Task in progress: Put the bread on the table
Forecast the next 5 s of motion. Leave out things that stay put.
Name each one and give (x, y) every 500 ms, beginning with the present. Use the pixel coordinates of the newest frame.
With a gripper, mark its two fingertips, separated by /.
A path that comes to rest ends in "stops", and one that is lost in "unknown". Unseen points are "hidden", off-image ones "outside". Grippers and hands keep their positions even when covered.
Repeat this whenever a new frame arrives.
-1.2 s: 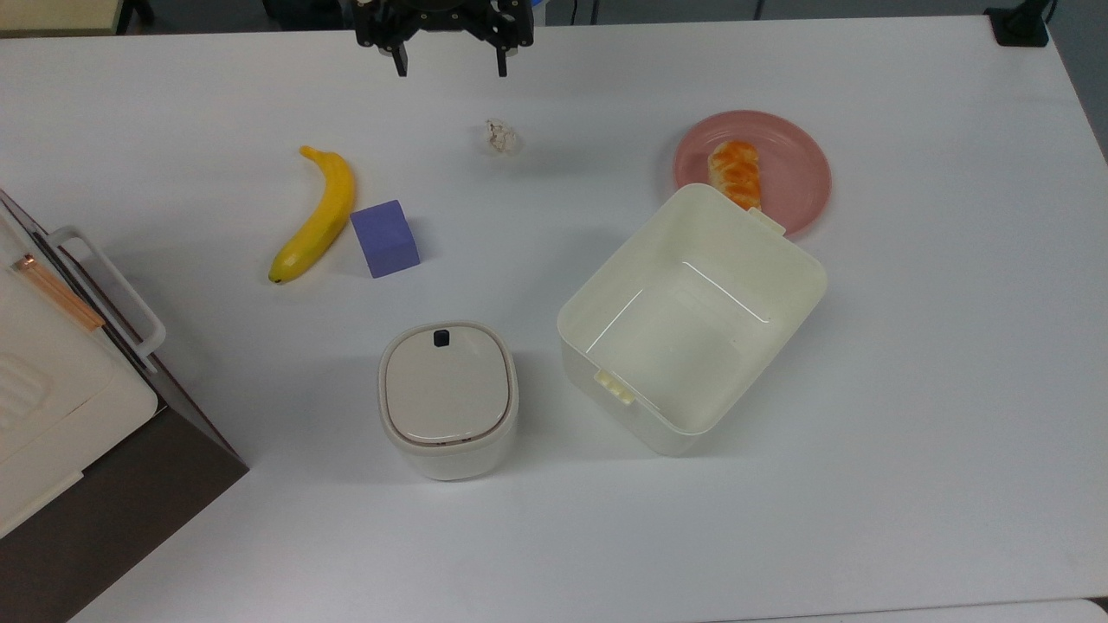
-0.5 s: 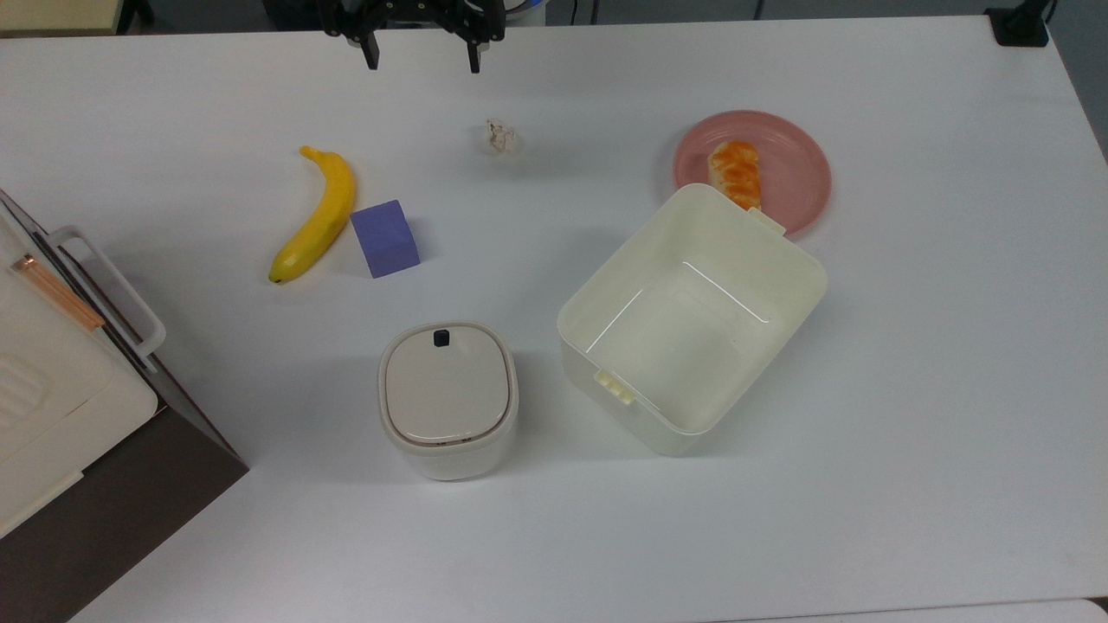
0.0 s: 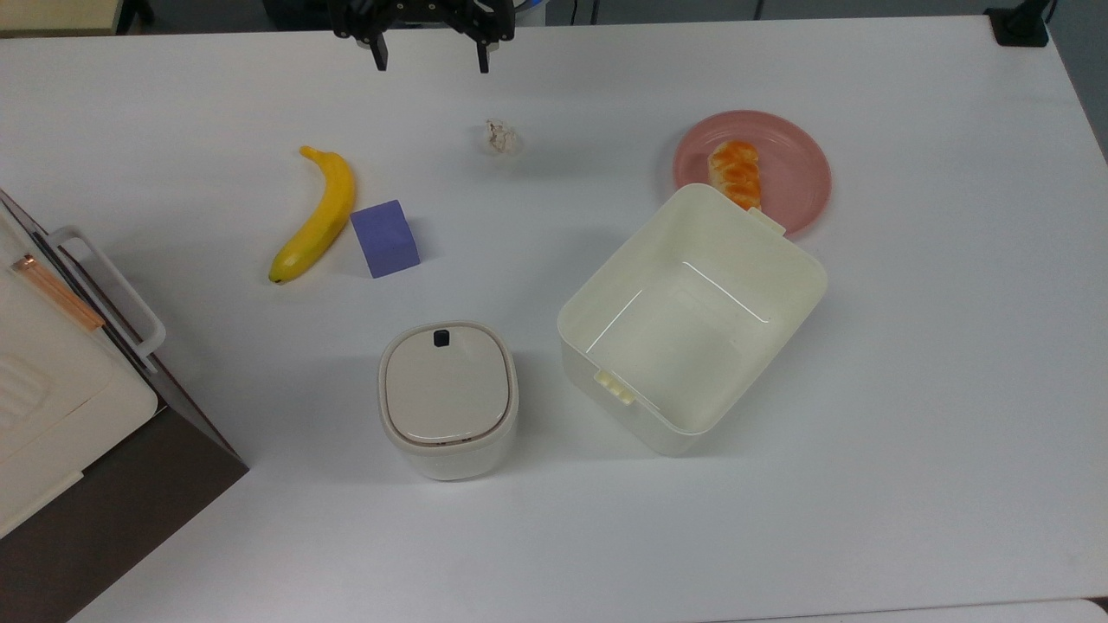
golden bread roll: (736, 178) (736, 178) (736, 178) (736, 178) (736, 178) (736, 178) (736, 178) (746, 180) (696, 138) (559, 186) (500, 208)
gripper: (387, 64)/(480, 66) (387, 67)/(480, 70) (393, 94)/(484, 98) (403, 104)/(493, 108) (578, 100)/(663, 96) (681, 147)/(755, 141) (720, 171)/(787, 165) (732, 191)/(763, 189) (693, 139)/(706, 138) (542, 197)/(552, 197) (488, 195)/(546, 198)

